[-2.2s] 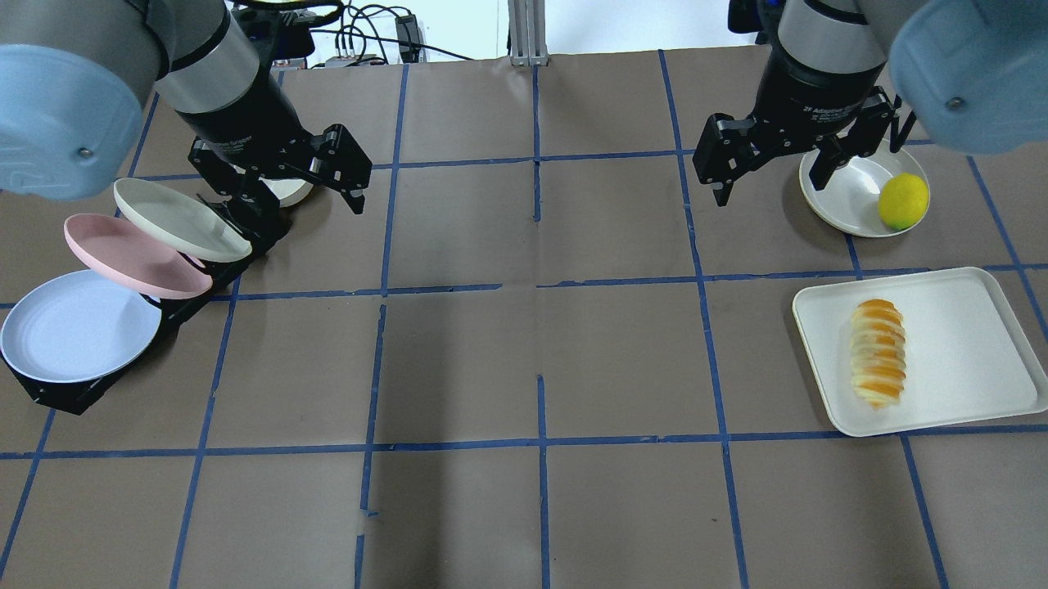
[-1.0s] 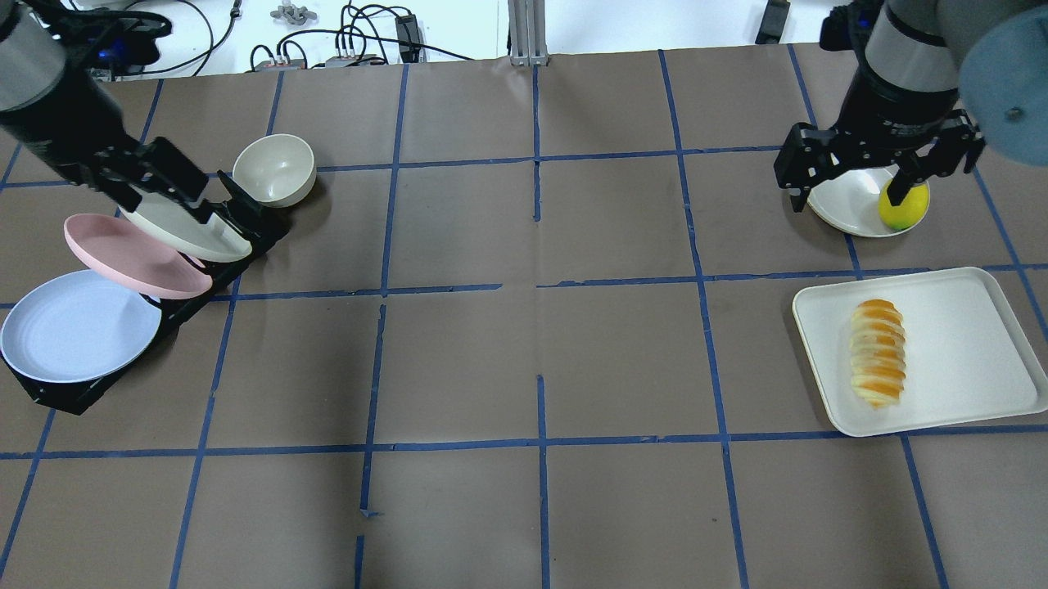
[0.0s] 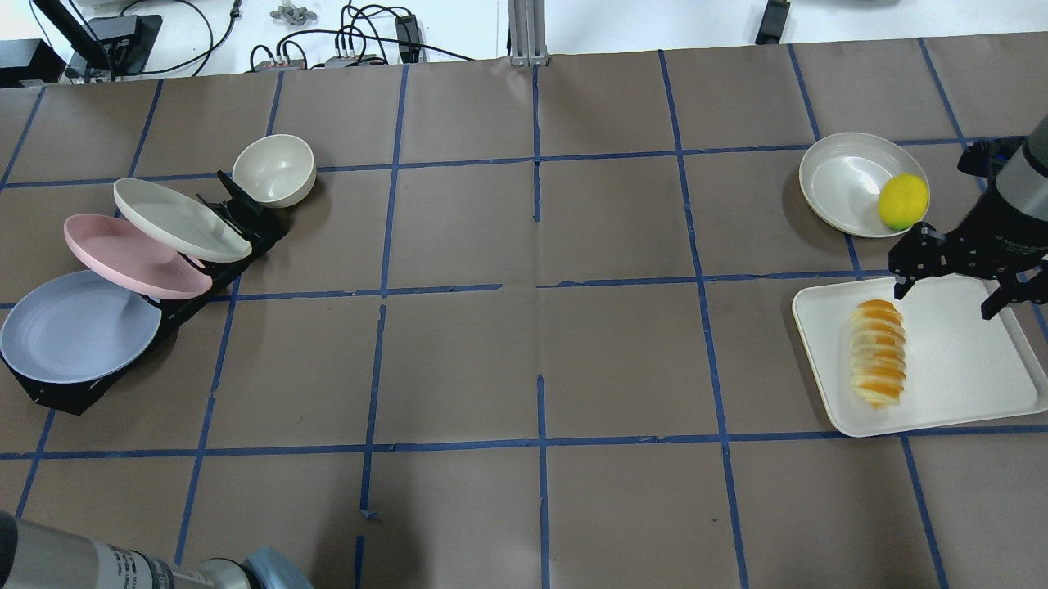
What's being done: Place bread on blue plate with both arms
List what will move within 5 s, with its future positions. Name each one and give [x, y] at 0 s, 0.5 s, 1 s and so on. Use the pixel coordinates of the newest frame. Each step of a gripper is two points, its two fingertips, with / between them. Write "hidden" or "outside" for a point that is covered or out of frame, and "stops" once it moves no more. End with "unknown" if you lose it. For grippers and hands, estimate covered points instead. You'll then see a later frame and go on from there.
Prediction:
blue plate: [80, 326] [80, 326] [80, 326] [79, 327] [66, 323] [39, 301] [29, 283] [155, 266] [293, 249] [416, 241] [531, 239]
bread roll: [878, 352] [878, 352] [878, 352] [878, 352] [878, 352] [875, 356] [867, 367] [882, 316] [899, 260] [847, 238] [753, 236]
robot's left gripper: outside outside/[18, 310] [27, 300]/[47, 316] [45, 303]/[57, 313] [29, 287]/[31, 288] outside outside [78, 215]/[83, 215] [237, 215]/[242, 215] [343, 224]/[348, 223] [465, 224]/[472, 221]
robot's right gripper: [899, 293]/[981, 312] [888, 295]/[962, 313] [862, 298]/[929, 316] [848, 292]/[910, 310] [840, 314]/[901, 331] [842, 324]/[890, 337] [852, 337]/[863, 340] [880, 297]/[890, 300] [913, 227]/[923, 229] [810, 180]/[820, 180] [727, 194]/[736, 192]

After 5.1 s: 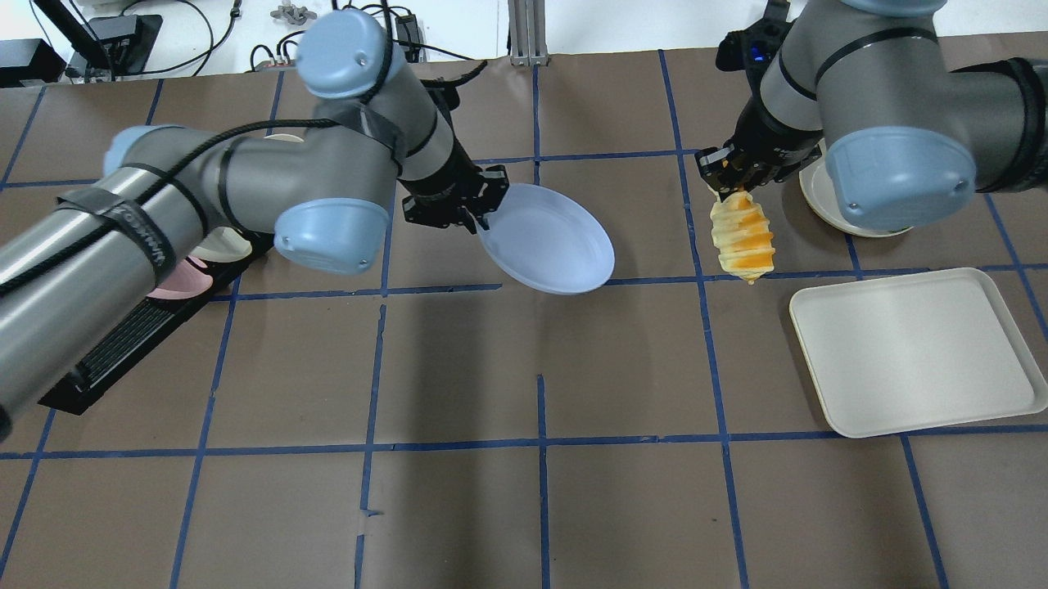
blue plate: [545, 239] [558, 272] stops
bread roll: [742, 236] [695, 257] [618, 289] [576, 293] [568, 275] [566, 271] [565, 266] stops
robot's left gripper: [476, 226]/[483, 223] [468, 226]/[508, 217] [343, 195]/[407, 193] [220, 161]/[292, 154] [177, 164]/[254, 157] [190, 183]/[266, 177] [197, 185]/[274, 178] [212, 194]/[290, 173] [219, 211]/[298, 189] [232, 228]/[308, 209] [249, 223]/[323, 205]
robot's right gripper: [723, 195]/[733, 194] [694, 211]/[703, 209] [589, 259]/[597, 256] [556, 266]/[563, 264] [548, 246]/[555, 244] [541, 237]/[549, 234] [528, 251]/[570, 236] [528, 226]/[584, 204] [570, 129]/[635, 99] [646, 92]/[721, 62] [728, 97]/[815, 77]

